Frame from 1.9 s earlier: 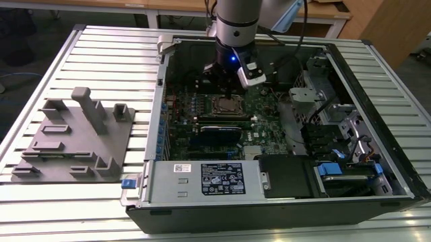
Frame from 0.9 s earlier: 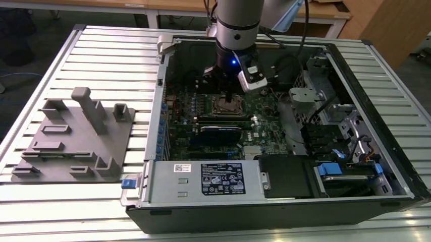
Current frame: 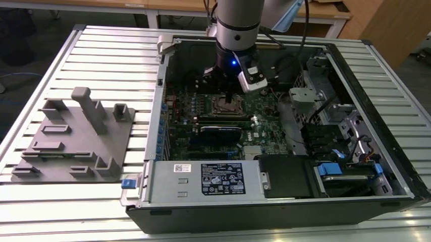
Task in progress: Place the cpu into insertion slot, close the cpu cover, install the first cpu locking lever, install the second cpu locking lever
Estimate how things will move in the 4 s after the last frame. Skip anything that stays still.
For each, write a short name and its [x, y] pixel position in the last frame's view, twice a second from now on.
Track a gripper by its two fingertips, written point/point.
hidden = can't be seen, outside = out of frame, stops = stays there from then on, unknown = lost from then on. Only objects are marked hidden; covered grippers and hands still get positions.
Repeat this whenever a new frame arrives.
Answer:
gripper: [229, 104]/[228, 104] [229, 105]/[229, 105] [229, 106]/[229, 106] [228, 107]/[228, 107] [228, 108]/[228, 108] [228, 108]/[228, 108] [227, 109]/[227, 109] [225, 111]/[225, 111] [223, 112]/[223, 112]

